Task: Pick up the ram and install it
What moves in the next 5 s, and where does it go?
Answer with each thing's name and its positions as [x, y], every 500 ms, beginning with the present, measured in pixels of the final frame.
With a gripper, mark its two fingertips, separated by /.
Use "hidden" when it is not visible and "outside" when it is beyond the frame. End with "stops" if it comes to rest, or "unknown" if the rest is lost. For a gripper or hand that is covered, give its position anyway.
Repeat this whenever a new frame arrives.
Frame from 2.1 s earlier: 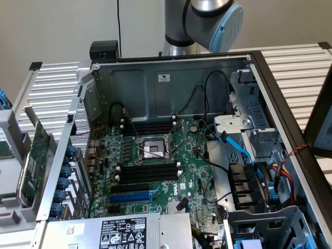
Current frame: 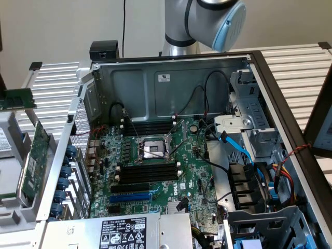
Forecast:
green RAM stick: [0, 101] [8, 97] [16, 93] [24, 89] [41, 87] [54, 82] [66, 76] [79, 73] [93, 70] [105, 67] [113, 65]
black robot gripper: [0, 99]/[1, 95] [12, 95]/[13, 91] [24, 91]/[25, 87] [36, 87]/[37, 83] [51, 84]/[53, 81] [65, 80]/[66, 76] [77, 73]/[78, 70] [90, 70]/[92, 67] [104, 67]/[105, 64] [117, 65]/[117, 62] [125, 63]/[125, 60]

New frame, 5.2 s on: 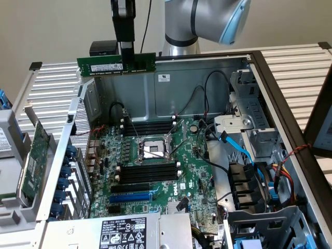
green RAM stick: [117, 64] [123, 64] [127, 64] [131, 63] [134, 62] [137, 63] [140, 63] [143, 64] [144, 67] [145, 69] [145, 70]
black robot gripper: [128, 62]/[129, 59] [134, 62]/[134, 59] [139, 62]/[139, 59] [142, 61]/[142, 58] [145, 60]/[145, 57] [148, 61]/[148, 57] [151, 61]/[151, 58] [154, 62]/[154, 59] [154, 65]/[154, 62] [154, 68]/[154, 64] [154, 69]/[154, 66]

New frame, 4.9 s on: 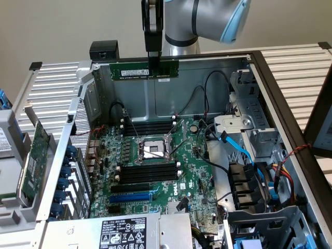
green RAM stick: [145, 70] [145, 71] [145, 73] [144, 77] [144, 80] [144, 84] [144, 88] [144, 93] [144, 97] [144, 102] [145, 107]
black robot gripper: [154, 68]/[154, 65] [154, 69]/[154, 66] [154, 71]/[154, 68] [154, 75]/[154, 72] [154, 78]/[154, 75] [153, 82]/[153, 79] [153, 86]/[153, 83] [153, 91]/[153, 88] [153, 96]/[153, 93] [153, 100]/[153, 97] [153, 105]/[153, 102]

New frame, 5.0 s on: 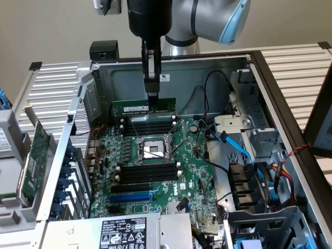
green RAM stick: [145, 107] [145, 109] [145, 111] [145, 113] [145, 115] [145, 117] [145, 118] [146, 119] [146, 121] stops
black robot gripper: [153, 105]/[153, 102] [153, 108]/[153, 104] [153, 110]/[153, 107] [154, 112]/[154, 109] [154, 114]/[154, 111] [154, 116]/[154, 113] [154, 117]/[154, 114] [154, 118]/[154, 115] [154, 119]/[154, 116] stops

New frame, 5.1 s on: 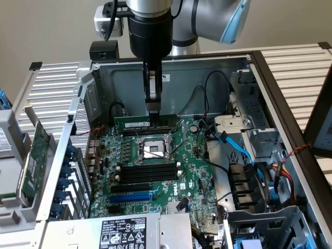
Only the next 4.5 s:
green RAM stick: [146, 123] [146, 124] [146, 126] [146, 130] [146, 133] [147, 135] [147, 137] [147, 138] stops
black robot gripper: [154, 121]/[154, 118] [154, 122]/[154, 119] [154, 125]/[154, 121] [155, 128]/[155, 125] [155, 131]/[155, 128] [155, 133]/[155, 130] [155, 135]/[155, 132] [155, 137]/[155, 133] stops

